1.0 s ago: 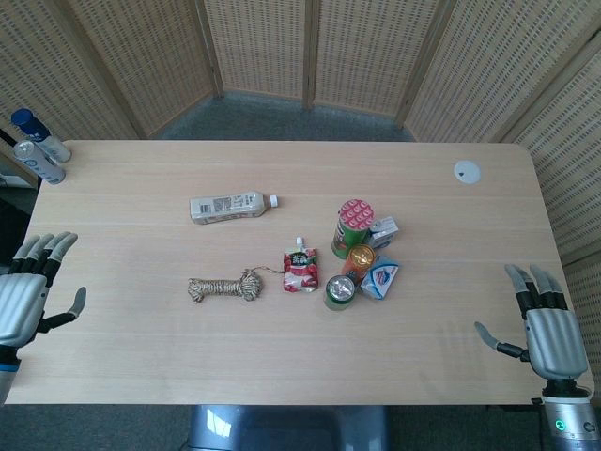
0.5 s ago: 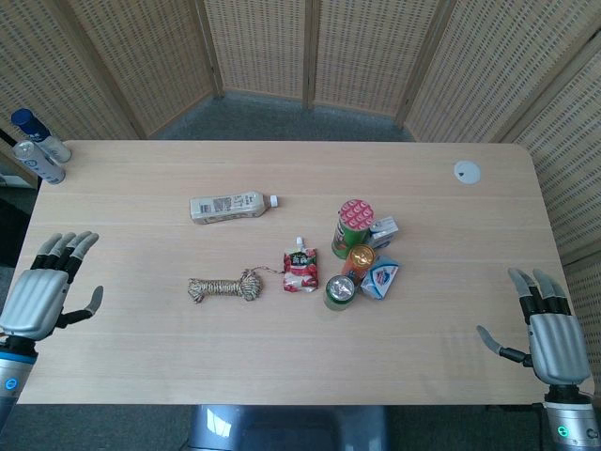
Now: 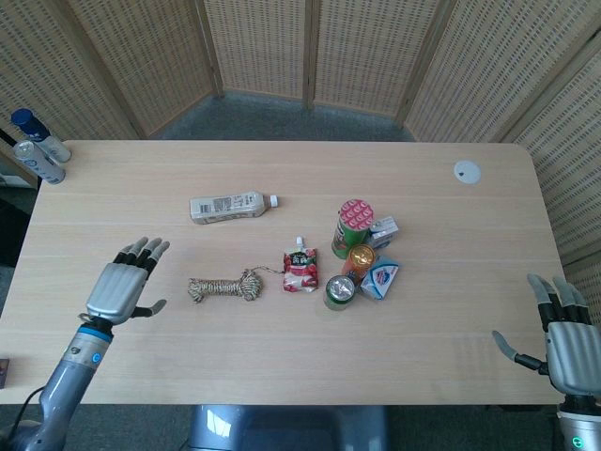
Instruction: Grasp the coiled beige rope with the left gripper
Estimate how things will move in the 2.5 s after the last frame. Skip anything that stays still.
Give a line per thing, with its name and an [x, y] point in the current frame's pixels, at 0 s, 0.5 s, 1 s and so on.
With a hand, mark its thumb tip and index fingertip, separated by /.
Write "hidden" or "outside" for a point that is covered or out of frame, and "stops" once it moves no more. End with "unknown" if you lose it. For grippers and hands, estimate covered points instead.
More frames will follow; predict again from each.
coiled beige rope: [226, 287] [226, 287] [226, 287] [226, 287] [221, 298] [215, 286]
left robot hand: [165, 301]/[169, 242] [203, 303]/[217, 247] [222, 304]/[238, 252] [230, 307]/[242, 276] [230, 306]/[235, 289] [224, 296]/[228, 276]
right robot hand: [494, 332]/[529, 275] [508, 335]/[547, 280] [519, 338]/[562, 285] [533, 343]/[579, 290] [533, 344]/[581, 290] [529, 341]/[575, 287]

